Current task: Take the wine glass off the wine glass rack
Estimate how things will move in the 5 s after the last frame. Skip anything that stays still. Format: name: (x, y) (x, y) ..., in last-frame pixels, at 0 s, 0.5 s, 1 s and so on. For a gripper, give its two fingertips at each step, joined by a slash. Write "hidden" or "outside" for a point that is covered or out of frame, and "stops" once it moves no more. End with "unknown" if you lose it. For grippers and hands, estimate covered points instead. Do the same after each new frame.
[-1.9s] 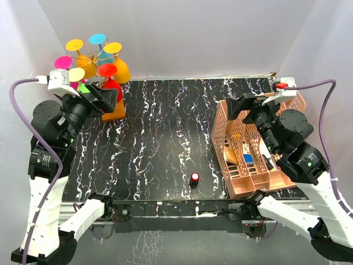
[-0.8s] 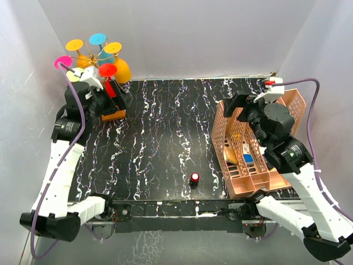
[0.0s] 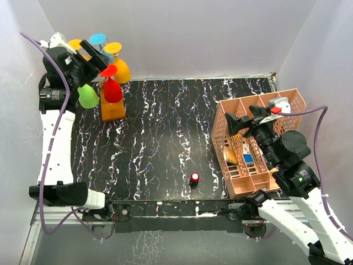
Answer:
green wine glass: (84, 90) (84, 90) (84, 90) (84, 90) (82, 91) (79, 91) (75, 90) (74, 87) (74, 84) (81, 83) (87, 84)
robot's left gripper: (92, 72)/(109, 58) (62, 79)/(76, 62) (66, 83)/(76, 69) (70, 80)/(75, 73) (70, 78)/(74, 73) (70, 76)/(72, 73) (70, 74)/(71, 72) (70, 68)/(71, 67) (71, 64)/(71, 63) (78, 63)/(78, 62) (82, 63)/(82, 62)

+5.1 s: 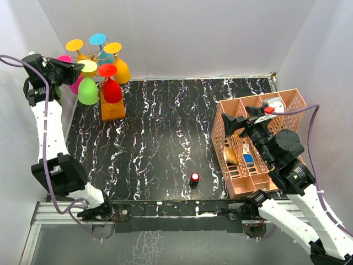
green wine glass: (88, 84) (104, 86) (120, 88) (133, 90) (135, 88) (139, 89) (154, 95) (177, 109) (185, 120) (192, 118) (194, 120)
robot's left gripper: (83, 65)/(83, 65) (84, 69)/(84, 69) (118, 78)/(118, 78) (110, 87)/(109, 87) (110, 85)/(109, 85) (109, 85)/(108, 85) (122, 87)/(105, 90) (122, 90)/(125, 87) (114, 99)/(125, 92) stops
robot's right gripper: (222, 113)/(245, 106) (210, 116)/(230, 107) (190, 118)/(203, 109) (173, 111)/(175, 107) (163, 92)/(157, 87) (162, 89)/(160, 88) (174, 99)/(173, 98) (189, 103)/(190, 103) (185, 124)/(185, 124) (187, 114)/(188, 113) (188, 121)/(189, 120)

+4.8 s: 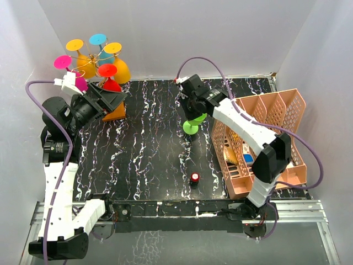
robot's left gripper: (115, 100)/(125, 93) (115, 101)/(126, 93) (115, 101)/(126, 94) (104, 99)/(120, 91) (100, 90)/(115, 79) (95, 82)/(108, 71) (96, 78)/(106, 67) (98, 78)/(106, 69) (98, 78)/(103, 72) (98, 77)/(102, 72) (97, 77)/(100, 74)
robot's right gripper: (188, 118)/(189, 117) (187, 123)/(188, 123) (176, 121)/(194, 112) (193, 118)/(210, 108) (202, 116)/(221, 108) (203, 115)/(224, 107) stops

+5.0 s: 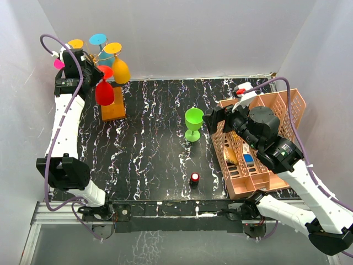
red wine glass: (104, 87) (102, 88) (104, 87) (99, 87) (96, 86) (94, 85) (93, 83) (95, 78) (103, 79) (119, 80) (143, 81)
robot's left gripper: (97, 77)/(100, 74) (96, 77)/(99, 74) (95, 79)/(99, 75) (94, 77)/(97, 74) (95, 73)/(97, 71) (96, 71)/(97, 70) (94, 68)/(95, 67) (97, 61)/(97, 60) (103, 61)/(104, 61) (116, 68)/(117, 67) (132, 74)/(131, 73)
robot's right gripper: (203, 116)/(224, 108) (203, 116)/(224, 108) (203, 116)/(224, 108) (203, 116)/(224, 108) (203, 117)/(224, 109) (203, 117)/(224, 109) (203, 117)/(224, 109) (203, 117)/(224, 109) (203, 117)/(224, 109) (202, 117)/(222, 109) (187, 120)/(203, 113)

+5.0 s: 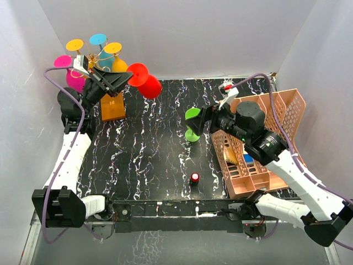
red wine glass: (145, 81) (147, 88) (146, 92) (153, 100) (159, 106) (181, 114) (185, 133) (192, 137) (202, 140) stops
robot's left gripper: (132, 73)/(132, 72) (125, 82)/(124, 82) (117, 93)/(116, 93) (116, 95)/(115, 96) (125, 95)/(118, 97) (132, 97)/(132, 92) (90, 97)/(107, 87) (86, 102)/(105, 93) (86, 104)/(105, 95) stops
robot's right gripper: (186, 120)/(202, 113) (168, 112)/(178, 106) (168, 104)/(165, 91) (179, 111)/(173, 105) (178, 113)/(178, 112) (192, 120)/(192, 120) (191, 137)/(192, 137) (192, 137)/(192, 136) (198, 140)/(199, 139) (193, 139)/(194, 139) (192, 139)/(195, 138)

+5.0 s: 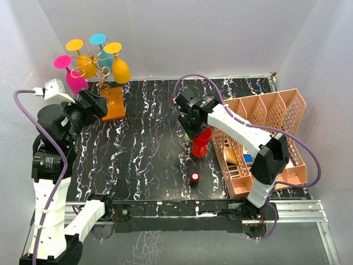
robot's left gripper: (86, 106)/(105, 98) (87, 106)/(107, 97) (94, 92)/(113, 82) (105, 73)/(121, 61) (106, 55)/(114, 46) (103, 56)/(110, 49) (106, 53)/(110, 48) (108, 48)/(109, 47) (110, 47)/(111, 46) (111, 45)/(112, 43) (106, 50)/(106, 49)
robot's right gripper: (191, 139)/(195, 137) (183, 126)/(202, 118) (190, 121)/(210, 114) (195, 123)/(214, 114) (199, 116)/(220, 109) (200, 115)/(221, 108) (201, 114)/(223, 107) stops

